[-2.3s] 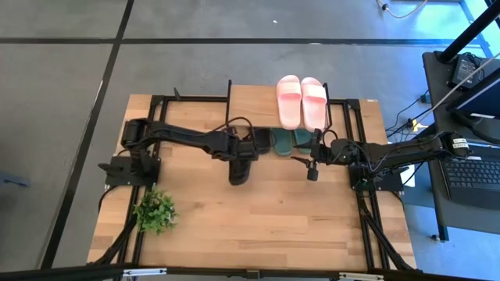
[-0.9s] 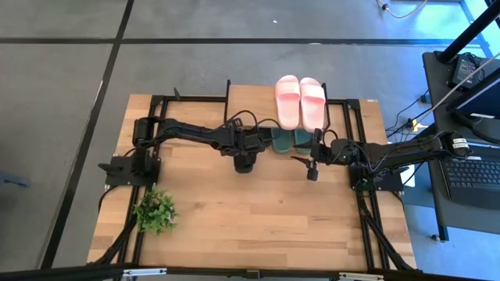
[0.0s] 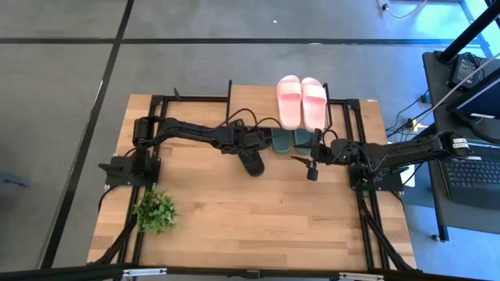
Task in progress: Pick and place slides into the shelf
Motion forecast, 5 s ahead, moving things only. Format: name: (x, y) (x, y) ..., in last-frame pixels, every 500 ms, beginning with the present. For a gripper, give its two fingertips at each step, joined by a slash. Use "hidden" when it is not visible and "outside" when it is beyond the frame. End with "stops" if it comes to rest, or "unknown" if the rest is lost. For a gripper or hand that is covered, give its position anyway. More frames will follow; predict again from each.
black slide: (247, 152) (244, 151) (245, 153) (245, 156) (245, 156) (245, 154) (245, 154) (244, 150) (242, 147) (242, 141) (241, 133)
robot's left gripper: (249, 136)/(251, 143) (246, 136)/(247, 143) (248, 143)/(249, 150) (248, 144)/(248, 151) (248, 144)/(249, 151) (252, 175)/(251, 182) (254, 175)/(253, 182) (248, 175)/(248, 182) (245, 169)/(246, 176) (245, 163)/(246, 170) (245, 149)/(246, 156)

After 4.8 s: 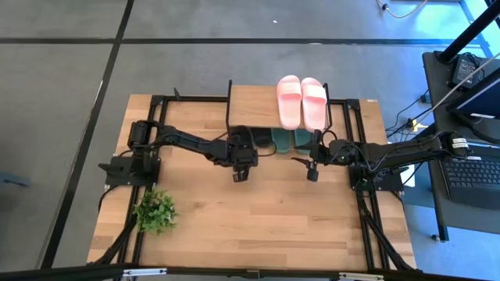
black slide: (241, 137) (241, 129) stops
robot's left gripper: (244, 155)/(246, 162) (248, 144)/(249, 150) (247, 139)/(248, 146) (248, 145)/(249, 152) (247, 147)/(248, 154) (242, 151)/(244, 158) (230, 138)/(232, 145) (210, 138)/(213, 145) (197, 134)/(200, 140) (189, 130)/(192, 136) (191, 133)/(194, 138)
robot's right gripper: (292, 158)/(293, 149) (292, 158)/(293, 149) (292, 158)/(293, 149) (292, 158)/(293, 149) (292, 158)/(294, 149) (292, 158)/(294, 149) (292, 158)/(293, 149) (298, 158)/(299, 150) (306, 153)/(307, 145) (316, 145)/(318, 137) (315, 149)/(317, 141)

